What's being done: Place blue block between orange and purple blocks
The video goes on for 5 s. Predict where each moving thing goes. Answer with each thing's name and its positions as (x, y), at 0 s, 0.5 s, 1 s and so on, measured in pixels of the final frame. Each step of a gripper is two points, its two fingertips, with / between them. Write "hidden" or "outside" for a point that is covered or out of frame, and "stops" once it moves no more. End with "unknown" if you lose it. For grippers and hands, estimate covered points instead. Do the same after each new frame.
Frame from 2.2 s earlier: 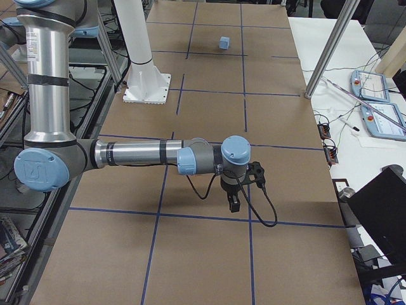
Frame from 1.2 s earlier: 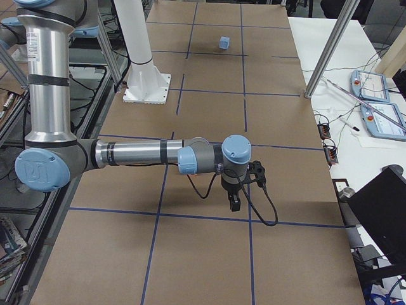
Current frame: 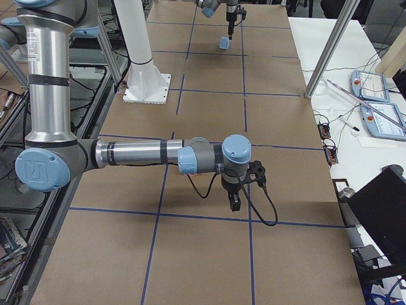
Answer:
light blue block: (224, 43) (224, 43) (224, 43) (222, 57) (219, 73) (217, 85) stops
left gripper: (230, 39)/(230, 37) (228, 43)/(228, 40) (225, 47)/(225, 43) (223, 62)/(223, 57) (221, 78)/(221, 73) (219, 91)/(219, 85) (221, 88)/(221, 83) (231, 65)/(231, 62) (240, 43)/(241, 41) outside outside
right gripper: (235, 211)/(235, 207) (235, 211)/(234, 207) (235, 212)/(234, 208) (235, 212)/(234, 208) (234, 212)/(234, 208) (234, 212)/(234, 208) (235, 211)/(234, 208) (235, 211)/(235, 207) (236, 209)/(235, 205) (242, 174)/(242, 171) (247, 140)/(247, 137)

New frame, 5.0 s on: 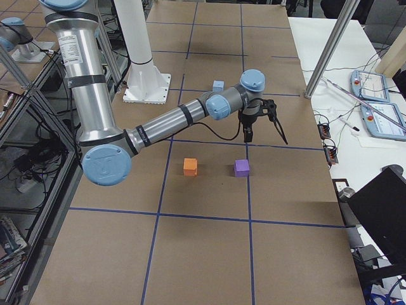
light blue block: (218, 88) (218, 88) (218, 88) (218, 88) (218, 88) (218, 88) (220, 92) (226, 110) (233, 128) (228, 143) (219, 157)
right gripper: (248, 142)/(248, 139) (237, 115)/(237, 112) (226, 90)/(226, 87) (223, 91)/(223, 87) (220, 92)/(220, 87) (218, 93)/(218, 87) (220, 97)/(221, 92) (228, 115)/(229, 110) (236, 133)/(236, 128) (231, 149)/(231, 143) (222, 164)/(222, 157)

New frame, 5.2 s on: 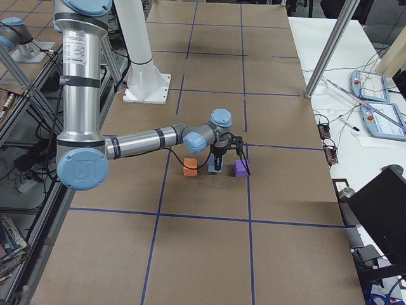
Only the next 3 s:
right gripper: (218, 170)/(218, 163) (217, 172)/(217, 165) (221, 180)/(221, 174) (228, 192)/(227, 187) (234, 204)/(234, 200) (234, 207)/(233, 203) (232, 209)/(231, 205)

